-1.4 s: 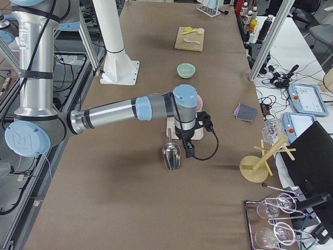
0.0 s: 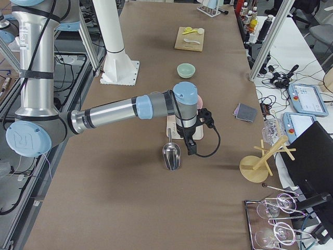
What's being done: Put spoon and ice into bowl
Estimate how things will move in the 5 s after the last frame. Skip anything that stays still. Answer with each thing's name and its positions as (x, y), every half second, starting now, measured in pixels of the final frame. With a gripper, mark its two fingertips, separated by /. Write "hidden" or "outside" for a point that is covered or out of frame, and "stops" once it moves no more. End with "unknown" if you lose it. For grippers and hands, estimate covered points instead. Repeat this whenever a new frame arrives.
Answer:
clear ice cube: hidden hidden hidden hidden (186, 106) (186, 106) (186, 106) (186, 106) (186, 106) (187, 94) (189, 83)
left gripper: (192, 155)/(191, 151) (192, 152)/(192, 149) (192, 150)/(192, 147) (191, 136)/(191, 133) (187, 107)/(187, 104) (183, 103)/(184, 101) (186, 107)/(186, 105) (186, 108)/(186, 106) (185, 107)/(185, 105) (187, 95)/(187, 93) (189, 83)/(189, 81)
right gripper: outside outside outside outside outside (198, 9)/(198, 8) (199, 10)/(199, 9) (199, 10)/(199, 9) (198, 10)/(198, 9) (199, 14)/(199, 13) (199, 18)/(199, 16)

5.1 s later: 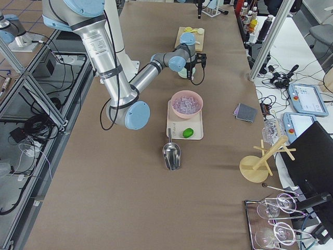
white spoon: (191, 41) (191, 41) (191, 41) (191, 41) (191, 41) (191, 41) (191, 41) hidden hidden hidden (190, 69)
clear ice cube: (189, 79) (188, 75) (187, 72) (186, 69) (185, 73) hidden hidden hidden hidden hidden (185, 73)
left gripper: (189, 80)/(189, 78) (188, 76)/(188, 74) (187, 72)/(187, 70) (186, 68)/(186, 67) (186, 69)/(186, 67) (188, 74)/(188, 72) (189, 79)/(189, 77) (194, 89)/(194, 87) (200, 102)/(200, 100) (206, 116)/(206, 113) (211, 130)/(211, 127)
right gripper: (199, 19)/(199, 17) (197, 26)/(197, 25) (195, 34)/(195, 32) (193, 41)/(193, 39) (193, 42)/(193, 41) (194, 43)/(194, 41) (195, 43)/(195, 42) (194, 48)/(194, 47) (194, 44)/(194, 43) (195, 32)/(195, 31) (196, 21)/(196, 19)

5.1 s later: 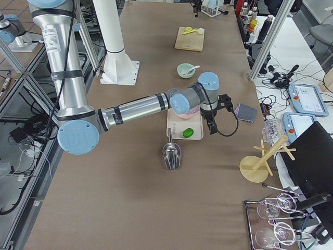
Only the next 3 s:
left gripper: (213, 134)/(213, 131) (214, 163)/(213, 159) (213, 169)/(213, 165) (212, 171)/(212, 168) (211, 172)/(211, 169) (210, 174)/(210, 170) (209, 175)/(209, 172)
right gripper: (196, 17)/(196, 16) (190, 6)/(190, 5) (189, 5)/(189, 3) (188, 5)/(188, 3) stops

